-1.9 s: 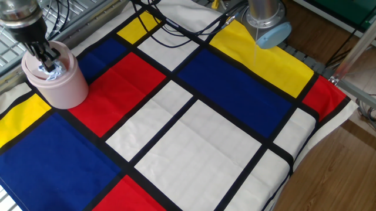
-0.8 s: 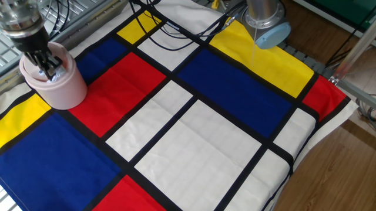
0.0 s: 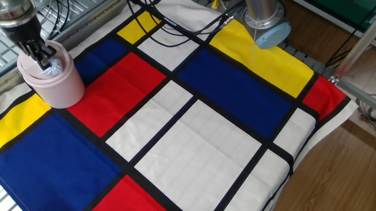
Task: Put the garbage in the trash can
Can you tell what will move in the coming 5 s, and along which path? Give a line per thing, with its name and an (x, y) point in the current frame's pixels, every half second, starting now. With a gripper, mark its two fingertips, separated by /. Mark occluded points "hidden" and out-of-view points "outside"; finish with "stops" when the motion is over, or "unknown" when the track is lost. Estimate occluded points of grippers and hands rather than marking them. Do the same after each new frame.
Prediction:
gripper: (46, 68)/(46, 68) (44, 65)/(44, 64) (44, 61)/(44, 61) (43, 60)/(43, 60) (42, 66)/(42, 66) (41, 73)/(41, 73) (43, 72)/(42, 72) (43, 67)/(43, 67) stops

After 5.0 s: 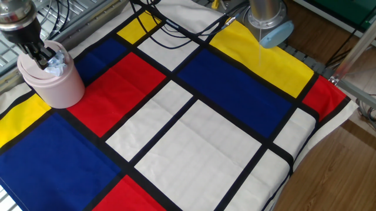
crumpled white paper: (54, 64) (58, 59) (60, 57) (60, 57) (59, 58) (59, 58) (60, 58) (65, 60) (78, 68) (90, 94) (93, 99)
gripper: (44, 66)/(44, 66) (46, 71)/(46, 71) (46, 75)/(45, 75) (40, 71)/(40, 71) (43, 64)/(42, 64) (47, 60)/(47, 59) (50, 62)/(49, 61) (51, 68)/(51, 68) (51, 72)/(51, 72) (48, 70)/(48, 70) (46, 67)/(45, 67)

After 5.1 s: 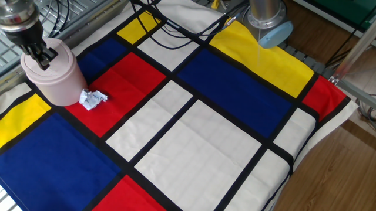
gripper: (45, 67)/(45, 66) (54, 74)/(42, 67) (64, 84)/(43, 74) (75, 90)/(50, 79) (84, 92)/(56, 81) (89, 93)/(62, 82) (93, 96)/(66, 85) (94, 99)/(68, 88) (93, 101)/(68, 89) (92, 101)/(67, 89) (93, 102)/(70, 91)

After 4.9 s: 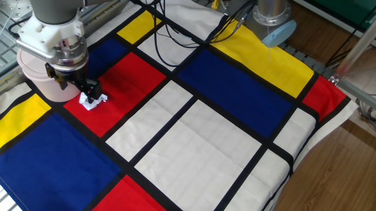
gripper: (93, 102)/(70, 91) (92, 100)/(70, 89) (90, 98)/(71, 87) (90, 95)/(71, 85) (91, 92)/(73, 82) (93, 89)/(75, 79) (96, 86)/(77, 77) (99, 87)/(81, 78) (104, 91)/(85, 81) (102, 91)/(81, 81) (98, 95)/(77, 85)

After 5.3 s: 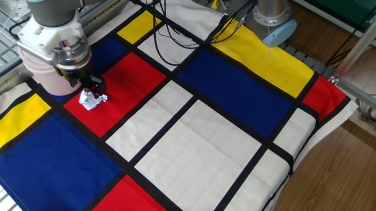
gripper: (97, 96)/(76, 85) (93, 97)/(77, 88) (88, 98)/(79, 92) (96, 97)/(80, 88) (101, 93)/(82, 84) (101, 101)/(81, 92) (101, 110)/(81, 102) (102, 112)/(81, 104) (101, 111)/(80, 103) (100, 109)/(80, 100) (99, 108)/(82, 100)

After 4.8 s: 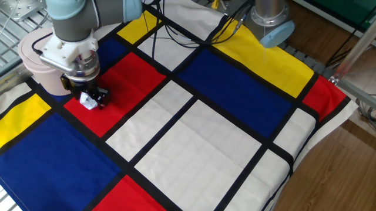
crumpled white paper: (92, 99) (91, 98) (88, 97) (76, 94) (65, 85) (55, 74) (51, 66) (49, 58) (49, 54) stops
gripper: (100, 108)/(80, 99) (95, 106)/(85, 101) (87, 104)/(87, 104) (76, 99)/(76, 99) (65, 89)/(65, 89) (56, 78)/(55, 78) (52, 69)/(52, 69) (51, 61)/(50, 61) (49, 59)/(49, 58) (51, 60)/(51, 60) (53, 63)/(53, 63)

